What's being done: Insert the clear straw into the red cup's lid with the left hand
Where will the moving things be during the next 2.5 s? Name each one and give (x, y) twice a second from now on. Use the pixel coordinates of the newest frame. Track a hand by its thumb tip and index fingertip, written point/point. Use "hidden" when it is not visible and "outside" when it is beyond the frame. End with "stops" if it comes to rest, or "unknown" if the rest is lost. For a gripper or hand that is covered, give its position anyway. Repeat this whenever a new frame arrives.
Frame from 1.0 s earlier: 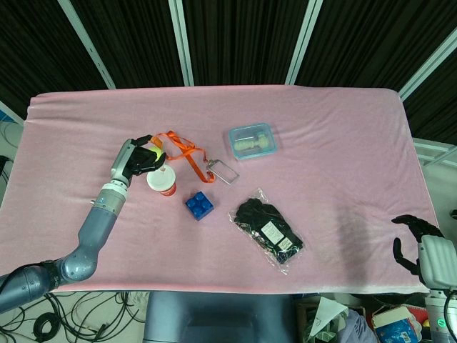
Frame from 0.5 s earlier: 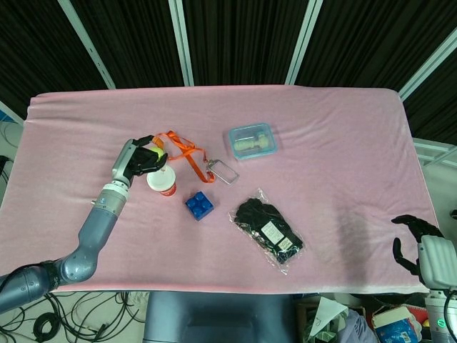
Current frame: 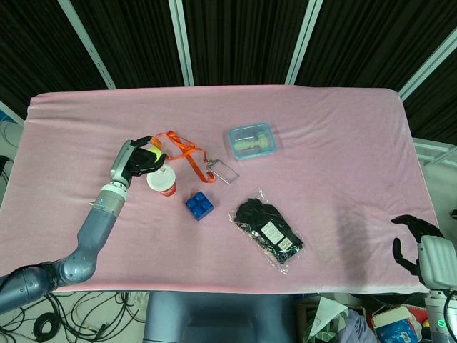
left hand: (165, 154)/(161, 146) (165, 155)/(161, 146) (166, 156)/(162, 148) (168, 159)/(165, 150) (164, 163)/(161, 147) (153, 176)/(151, 139)

